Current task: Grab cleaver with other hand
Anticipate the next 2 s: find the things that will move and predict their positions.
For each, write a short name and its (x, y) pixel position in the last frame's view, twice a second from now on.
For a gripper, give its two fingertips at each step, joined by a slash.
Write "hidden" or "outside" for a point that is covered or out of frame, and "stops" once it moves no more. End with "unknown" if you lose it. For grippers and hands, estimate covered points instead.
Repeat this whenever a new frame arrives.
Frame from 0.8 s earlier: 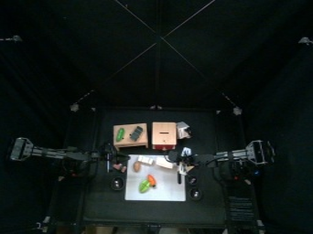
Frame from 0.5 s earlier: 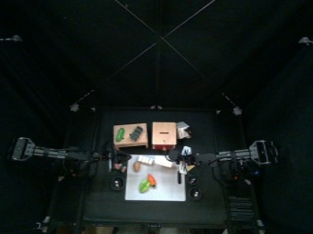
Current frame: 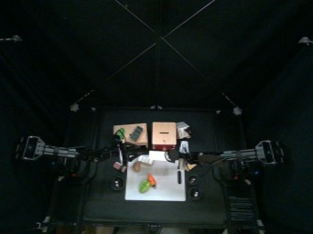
robot's left gripper: (138, 146)/(140, 154) (142, 146)/(145, 152) (147, 149)/(150, 155) (149, 154)/(151, 159) (150, 152)/(152, 156)

